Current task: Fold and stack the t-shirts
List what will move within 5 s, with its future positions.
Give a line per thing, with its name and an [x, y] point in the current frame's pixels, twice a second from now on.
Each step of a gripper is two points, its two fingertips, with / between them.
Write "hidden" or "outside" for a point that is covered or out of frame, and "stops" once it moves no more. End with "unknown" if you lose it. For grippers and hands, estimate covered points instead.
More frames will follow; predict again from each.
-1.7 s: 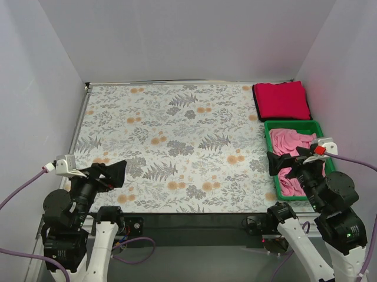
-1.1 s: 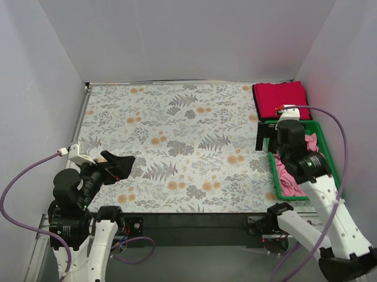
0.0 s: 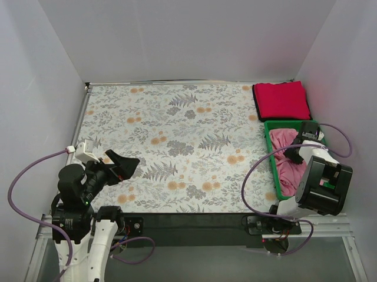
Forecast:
pink t-shirt: [296, 162] [266, 128] [231, 130] [193, 158] [170, 175] [170, 175] [176, 170] [187, 161] [193, 160] [196, 164] [196, 164]
robot's left gripper: [121, 164]/[139, 158] [122, 164]/[139, 156] [122, 162]/[139, 156] [124, 168]/[141, 160] [131, 171]/[145, 156] [124, 177]/[139, 160] [124, 168]/[134, 158] [128, 159]/[130, 157] [124, 158]/[126, 157] [119, 160]/[132, 149] [119, 154]/[134, 144]
robot's right gripper: [288, 157]/[293, 161] [279, 117]/[280, 118] [201, 120]/[202, 120] [200, 169]/[213, 162] [203, 166]/[214, 160] [203, 174]/[213, 169] [206, 172]/[207, 171] [226, 132]/[227, 132] [233, 168]/[241, 165] [236, 163]/[246, 161] [236, 142]/[246, 142]

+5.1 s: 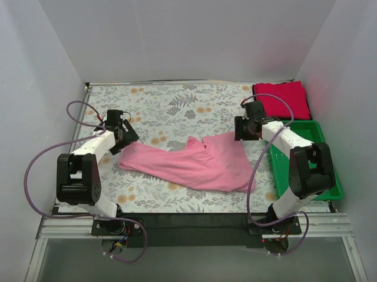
pink t-shirt: [196, 164] [196, 164] [196, 164] [196, 160] [189, 121] [178, 94] [177, 112] [184, 147] [187, 159] stops
robot's left gripper: [120, 150]/[135, 141] [121, 149]/[135, 142] [124, 146]/[133, 142] [127, 145]/[129, 144] [112, 92]/[114, 90] [52, 53]/[55, 51] [54, 51]/[57, 50] [123, 109]/[125, 109] [128, 108]/[132, 106] [119, 108]/[134, 102] [127, 164]/[141, 156]
robot's right gripper: [236, 139]/[246, 139] [233, 137]/[242, 137] [233, 135]/[239, 135] [238, 134]/[238, 134] [260, 79]/[261, 79] [310, 49]/[312, 49] [325, 31]/[327, 31] [249, 85]/[249, 85] [241, 92]/[243, 91] [242, 95]/[251, 94] [241, 160]/[248, 161]

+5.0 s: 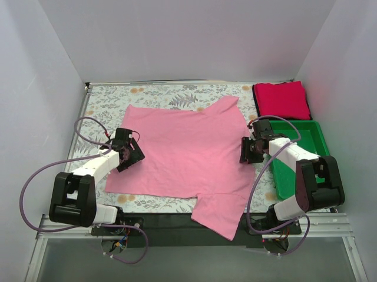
pink t-shirt: [186, 159] [186, 159] [186, 159] [186, 159] [186, 159] [186, 166] [187, 169] stops
robot's left gripper: [127, 166]/[141, 158] [124, 171]/[134, 162] [118, 161]/[131, 151] [123, 154]/[137, 145] [124, 158]/[137, 149] [122, 167]/[132, 156] [115, 169]/[126, 158] [118, 132]/[129, 127] [122, 124]/[132, 120] [123, 123]/[129, 120] [124, 123]/[126, 122]
robot's right gripper: [241, 161]/[248, 162] [245, 160]/[252, 161] [237, 138]/[245, 139] [227, 138]/[236, 138] [226, 147]/[235, 146] [229, 155]/[238, 154] [238, 161]/[248, 160] [237, 136]/[246, 136] [235, 136]/[243, 135] [237, 134]/[246, 134] [236, 115]/[244, 115]

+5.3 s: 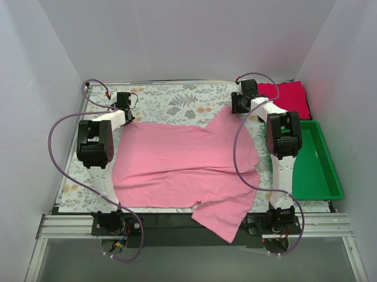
pink t-shirt: [187, 169] [187, 169] [188, 169] [188, 169] [188, 166] [187, 164] [187, 164] [187, 168] [188, 172] [188, 177] [188, 178]
robot's left gripper: [124, 123]/[126, 122] [124, 123]/[126, 122] [122, 129]/[124, 128] [122, 132]/[123, 131] [119, 121]/[121, 120] [118, 115]/[120, 114] [119, 111]/[121, 110] [116, 114]/[118, 113] [113, 124]/[115, 123] [113, 141]/[115, 139] [117, 156]/[119, 155]
robot's right gripper: [233, 112]/[240, 111] [234, 110]/[234, 110] [236, 96]/[237, 96] [241, 116]/[242, 116] [243, 92]/[244, 92] [243, 94]/[244, 94] [244, 94]/[244, 94] [249, 96]/[249, 96] [253, 117]/[253, 117] [254, 137]/[255, 137] [249, 160]/[251, 160]

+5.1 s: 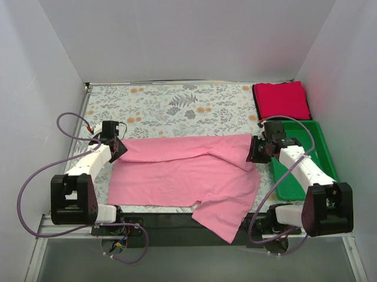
pink t-shirt: [188, 179] [188, 179] [188, 179] [188, 179] [188, 179] [187, 174] [187, 167] stops
robot's left gripper: [114, 158]/[121, 152] [112, 153]/[125, 144] [118, 147]/[123, 144] [119, 145]/[120, 144] [118, 146]/[119, 145] [114, 144]/[115, 142] [113, 137]/[118, 134] [106, 133]/[121, 122] [110, 152]/[126, 140] [117, 161]/[132, 150] [119, 159]/[133, 149]
robot's right gripper: [247, 160]/[252, 161] [246, 141]/[252, 142] [244, 140]/[249, 141] [244, 139]/[250, 140] [246, 135]/[252, 136] [249, 132]/[249, 132] [246, 122]/[251, 123] [235, 120]/[240, 119] [220, 131]/[224, 130] stops

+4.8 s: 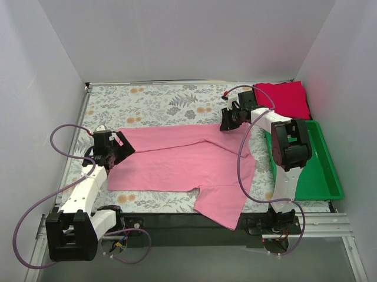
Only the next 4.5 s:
robot's right gripper: [220, 129]/[222, 128] [221, 130]/[221, 130] [218, 139]/[219, 139] [215, 155]/[216, 155] [214, 161]/[220, 159] [227, 140]/[233, 139] [228, 147]/[233, 146] [228, 158]/[234, 158] [222, 162]/[227, 160] [211, 157]/[215, 155]

